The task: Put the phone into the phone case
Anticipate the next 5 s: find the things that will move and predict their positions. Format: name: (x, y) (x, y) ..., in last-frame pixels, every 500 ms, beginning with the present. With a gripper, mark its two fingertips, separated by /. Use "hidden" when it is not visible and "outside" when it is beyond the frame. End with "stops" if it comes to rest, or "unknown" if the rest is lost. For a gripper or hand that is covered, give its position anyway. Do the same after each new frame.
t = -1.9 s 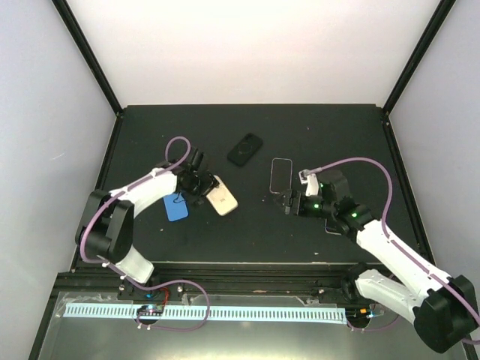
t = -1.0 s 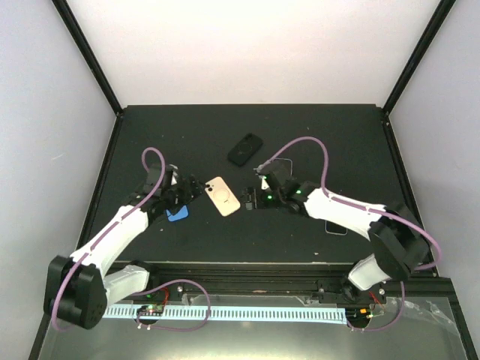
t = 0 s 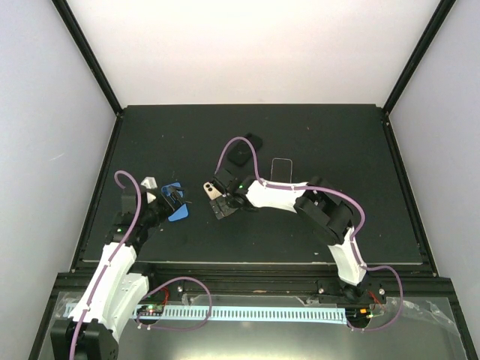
pink phone case: (221, 199) (221, 199) (218, 200) (208, 203) (205, 203) (207, 207) (216, 216) (223, 220) stops
left gripper: (176, 189)/(184, 202) (184, 193)/(187, 202) (195, 194)/(192, 204) (199, 188)/(196, 194) (197, 188)/(196, 194) (205, 190)/(205, 196) (220, 196)/(220, 204) (233, 195)/(229, 204) (229, 197)/(226, 207) (222, 201)/(223, 214) (225, 204)/(224, 216)
right gripper: (211, 202)/(219, 219) (214, 203)/(221, 218) (218, 207)/(222, 223) (209, 211)/(210, 218) (210, 210)/(212, 218) (225, 209)/(228, 220) (237, 214)/(242, 225) (247, 216)/(252, 230) (270, 206)/(270, 221) (302, 198)/(302, 210) (318, 197)/(322, 207)

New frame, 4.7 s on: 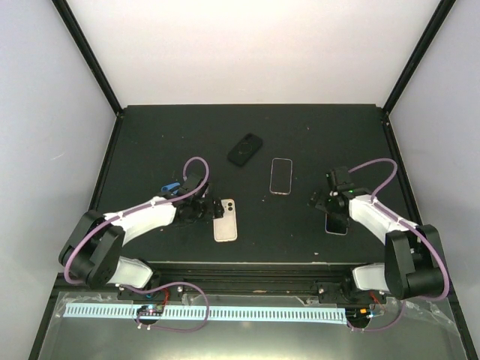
pink phone case: (225, 220) (225, 220) (225, 220) (225, 220) (225, 220) (228, 220) (232, 219) stops
purple-edged phone: (336, 214) (336, 214) (333, 214) (328, 214) (324, 214) (312, 215) (294, 216) (272, 213) (246, 208) (231, 213) (231, 218)
left gripper: (221, 202)/(222, 216) (227, 204)/(226, 215) (229, 205)/(228, 215) (230, 206)/(228, 216) (231, 206)/(229, 216) (232, 207)/(230, 216) (235, 209)/(233, 217) (229, 207)/(227, 214) (211, 202)/(209, 210) (203, 205)/(204, 214) (204, 205)/(204, 213)
right gripper: (313, 197)/(314, 207) (321, 197)/(325, 207) (321, 198)/(326, 208) (316, 200)/(320, 211) (311, 203)/(314, 213) (300, 205)/(302, 216) (284, 207)/(286, 219) (264, 207)/(266, 218) (239, 205)/(242, 215) (223, 208)/(227, 219) (222, 211)/(226, 223)

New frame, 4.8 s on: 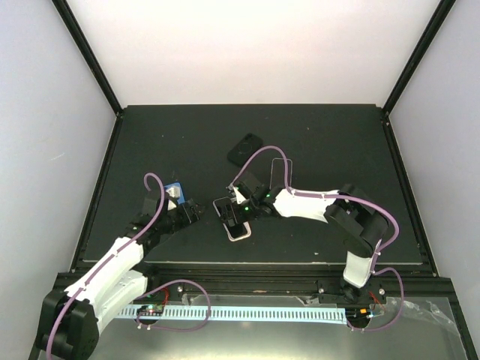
left gripper: (203, 205)/(203, 213) (206, 205)/(205, 213) (208, 207)/(207, 215) (212, 208)/(211, 216) (216, 209)/(216, 216) (217, 209)/(217, 217) (216, 210)/(216, 218) (219, 209)/(219, 218) (226, 204)/(223, 213) (222, 198)/(219, 207) (219, 203)/(218, 212)
right gripper: (221, 211)/(226, 223) (224, 211)/(228, 223) (226, 211)/(230, 223) (232, 209)/(236, 222) (239, 208)/(242, 221) (240, 209)/(243, 222) (240, 211)/(243, 223) (239, 211)/(242, 223) (239, 212)/(241, 223) (241, 213)/(244, 224) (243, 214)/(245, 224)

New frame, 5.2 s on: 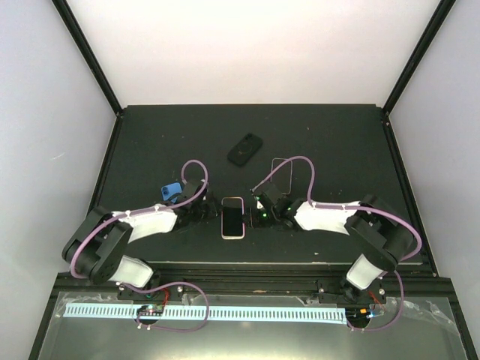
left gripper: (217, 205)/(218, 215) (221, 210)/(221, 219) (222, 212)/(222, 220) (222, 216)/(221, 223) (223, 216)/(222, 222) (223, 211)/(221, 215) (218, 207)/(216, 210) (216, 204)/(215, 208) (218, 204)/(216, 207) (220, 202)/(219, 206) (222, 202)/(221, 206)

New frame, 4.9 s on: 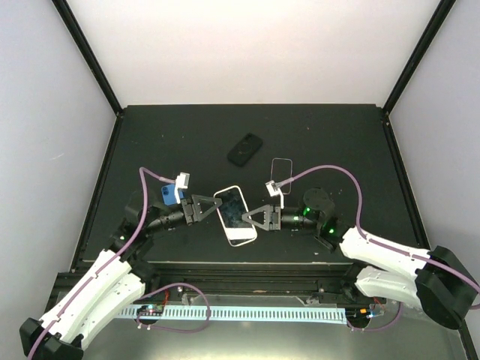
pink phone case: (235, 216) (233, 204) (233, 194) (233, 191) (238, 194) (249, 196) (279, 194) (301, 198) (305, 202) (306, 204) (307, 205)
purple-edged phone: (235, 216) (233, 204) (233, 194) (233, 191) (238, 194) (249, 196) (279, 193) (301, 198) (305, 201) (306, 204) (307, 205)
left gripper: (222, 201)/(221, 205) (223, 206)/(222, 211) (227, 208)/(226, 215) (229, 210)/(226, 217) (231, 210)/(229, 216) (226, 201)/(224, 207) (198, 185)/(200, 196) (180, 182)/(184, 196) (183, 180)/(183, 194) (189, 178)/(189, 191) (202, 162)/(205, 175)
right gripper: (242, 216)/(244, 220) (241, 202)/(242, 207) (240, 193)/(243, 198) (239, 191)/(243, 196) (240, 198)/(242, 202) (251, 200)/(253, 206) (281, 196)/(284, 203) (302, 198)/(305, 206) (306, 199)/(309, 208) (304, 194)/(307, 208) (302, 184)/(306, 197)

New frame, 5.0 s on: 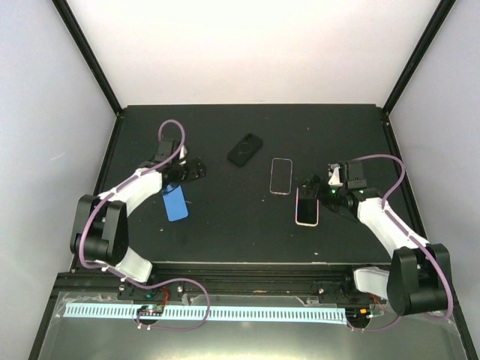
black phone case: (245, 149) (245, 149) (245, 149) (248, 151) (247, 153) (244, 159) (246, 191) (261, 216) (268, 224) (268, 227) (262, 223)
left gripper: (203, 162)/(205, 175) (230, 145)/(230, 157) (246, 141)/(245, 153) (258, 146)/(253, 160) (257, 154)/(251, 167) (252, 160)/(245, 173) (246, 191)/(243, 202) (260, 219)/(257, 227) (268, 228)/(264, 237) (271, 233)/(267, 242) (262, 226)/(259, 235)
right gripper: (302, 184)/(306, 196) (299, 188)/(303, 201) (297, 192)/(301, 205) (297, 193)/(301, 207) (297, 195)/(301, 209) (297, 198)/(301, 210) (292, 201)/(295, 214) (280, 207)/(285, 217) (276, 210)/(283, 219) (273, 210)/(280, 220) (265, 205)/(273, 214)

